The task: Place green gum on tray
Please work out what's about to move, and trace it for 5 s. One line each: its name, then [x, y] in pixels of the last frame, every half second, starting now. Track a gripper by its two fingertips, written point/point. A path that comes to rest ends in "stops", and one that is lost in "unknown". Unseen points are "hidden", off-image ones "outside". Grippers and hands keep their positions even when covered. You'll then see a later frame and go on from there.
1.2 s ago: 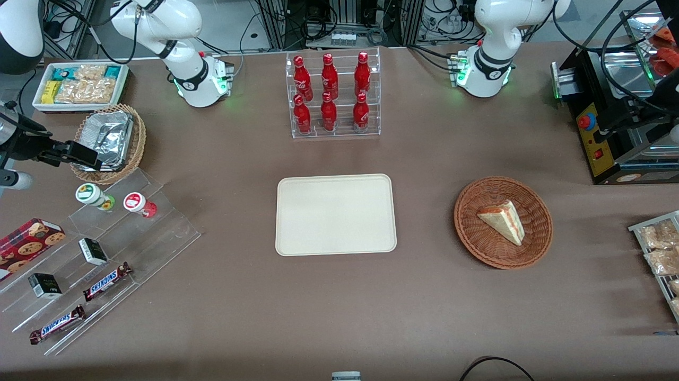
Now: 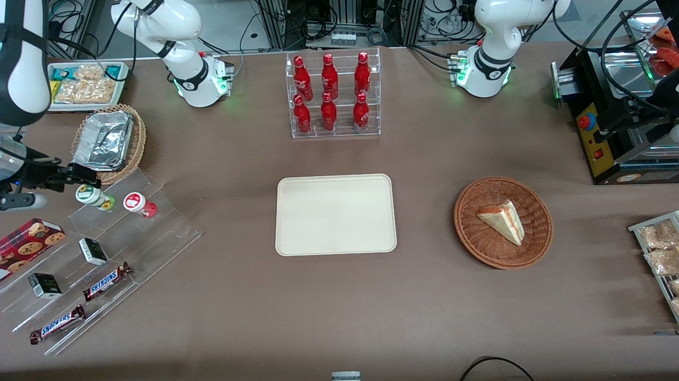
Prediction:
green gum bottle with white lid: [94, 197] [94, 197] [94, 197] [94, 197] [94, 197] [94, 197] [90, 195] [84, 192] [124, 185] [192, 177] hidden
gripper: [64, 189]/[99, 185] [62, 197]/[97, 184] [66, 199]/[98, 184] [68, 199]/[100, 185] [70, 199]/[102, 185] [73, 200]/[103, 187] [79, 200]/[99, 192] [59, 194]/[80, 183] [94, 190]/[115, 179] [185, 173]/[207, 167] [263, 184]/[284, 182]

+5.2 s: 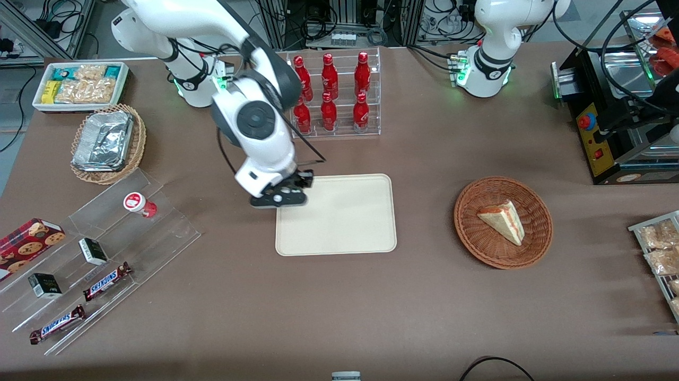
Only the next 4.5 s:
gripper: [282, 192]/[302, 191] [306, 208]/[325, 207] [321, 208]/[338, 207] [323, 208]/[341, 206] [318, 211]/[346, 210] [275, 208]/[308, 207] [197, 181]/[233, 177] [115, 163]/[151, 161] [67, 163]/[103, 164] [57, 162]/[94, 164]

